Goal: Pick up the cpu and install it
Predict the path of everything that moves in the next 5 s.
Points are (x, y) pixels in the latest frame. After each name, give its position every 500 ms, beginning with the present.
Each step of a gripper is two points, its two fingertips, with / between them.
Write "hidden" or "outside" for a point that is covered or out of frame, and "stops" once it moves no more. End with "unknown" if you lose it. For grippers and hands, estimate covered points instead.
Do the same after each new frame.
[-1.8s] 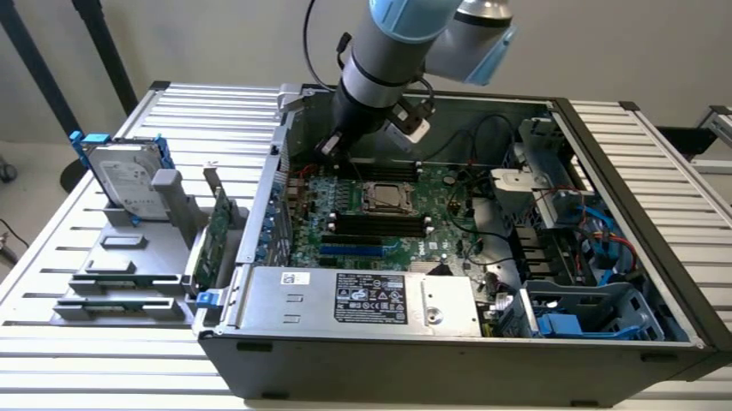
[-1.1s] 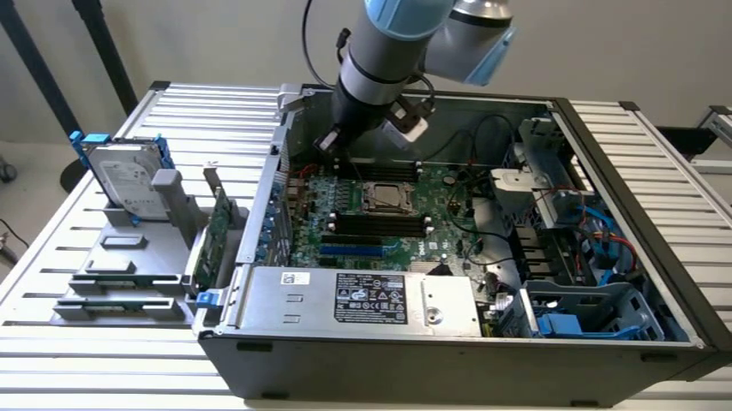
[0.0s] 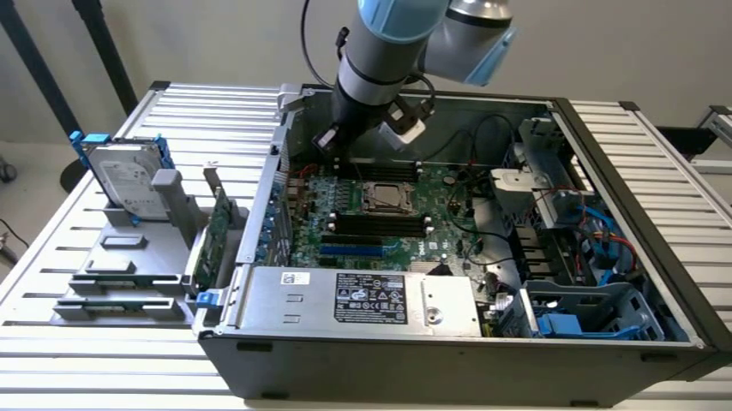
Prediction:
thin metal CPU socket lever: (358, 170) (359, 170) (360, 170) (361, 169) (365, 169) (373, 170) (376, 170) stops
gripper: (342, 154)/(342, 154) (343, 152)/(343, 152) (346, 152)/(346, 152) (351, 152)/(351, 152) (357, 152)/(357, 152) (363, 152)/(363, 152) (366, 154)/(366, 153) (368, 158)/(368, 157) (368, 161)/(368, 161) stops

